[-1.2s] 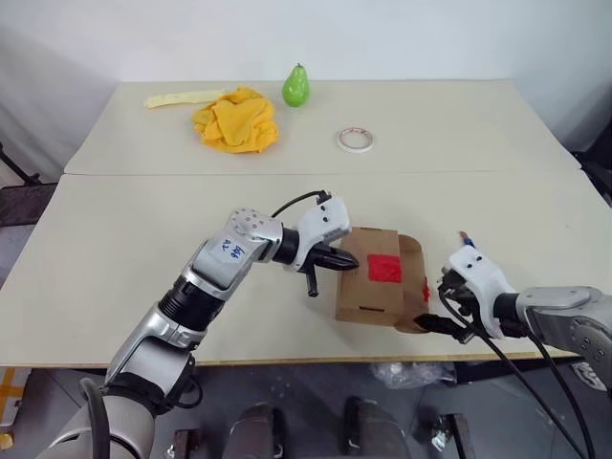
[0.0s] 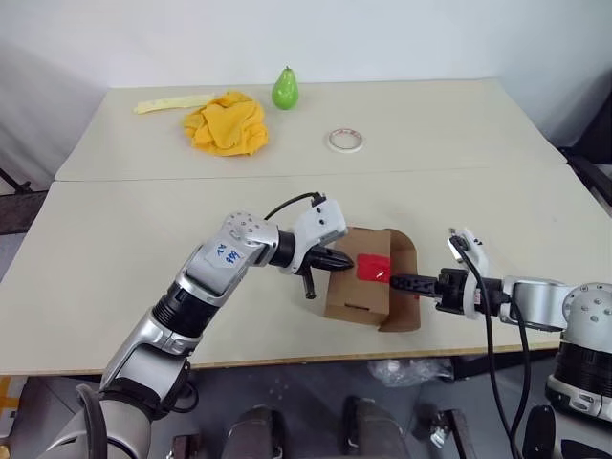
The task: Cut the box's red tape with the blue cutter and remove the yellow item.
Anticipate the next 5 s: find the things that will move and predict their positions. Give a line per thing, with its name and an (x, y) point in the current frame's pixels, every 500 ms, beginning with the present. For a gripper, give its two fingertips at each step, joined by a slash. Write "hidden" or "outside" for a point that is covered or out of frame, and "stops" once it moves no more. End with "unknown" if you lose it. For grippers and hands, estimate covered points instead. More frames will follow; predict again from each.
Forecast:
cardboard box with red tape: (372, 279) (380, 269) (391, 257) (387, 246) (374, 242) (369, 245) (368, 248) (363, 258) (362, 265) (365, 256) (373, 247)
left gripper: (354, 265)/(351, 260) (358, 262)/(355, 258) (361, 259)/(358, 255) (354, 252)/(352, 248) (351, 245)/(348, 242) (370, 239)/(367, 235) (346, 245)/(342, 241) (324, 252)/(320, 249) (299, 277)/(296, 273) (304, 271)/(301, 267) (289, 252)/(286, 248)
right gripper: (390, 281)/(403, 290) (401, 265)/(410, 271) (413, 244)/(419, 250) (405, 228)/(410, 234) (385, 223)/(390, 228) (380, 225)/(386, 230) (392, 231)/(398, 236) (403, 253)/(408, 257) (398, 261)/(404, 266) (388, 253)/(396, 255) (423, 222)/(451, 228)

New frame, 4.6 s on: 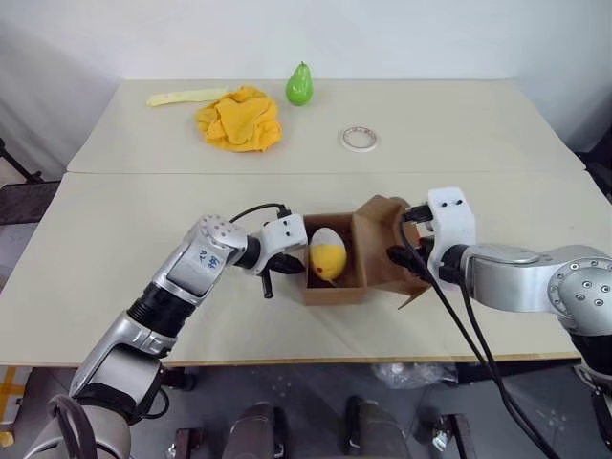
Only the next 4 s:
cardboard box with red tape: (365, 254) (375, 245) (381, 245) (382, 243) (383, 241) (384, 241) (388, 243) stops
yellow and white plush toy: (327, 254) (330, 253) (335, 253) (339, 247) (345, 239) (332, 219) (227, 195) (200, 202) (201, 194)
left gripper: (305, 270)/(302, 266) (285, 248)/(282, 244) (332, 219)/(330, 186) (351, 232)/(352, 195) (355, 234)/(357, 206) (341, 218)/(340, 200) (235, 192)/(226, 182) (233, 218)/(219, 196) (274, 240)/(258, 201)
right gripper: (386, 251)/(395, 253) (432, 214)/(465, 222) (415, 252)/(452, 215) (424, 254)/(465, 217) (433, 252)/(477, 215) (436, 247)/(481, 210) (423, 246)/(455, 201) (421, 245)/(448, 200) (437, 251)/(464, 208)

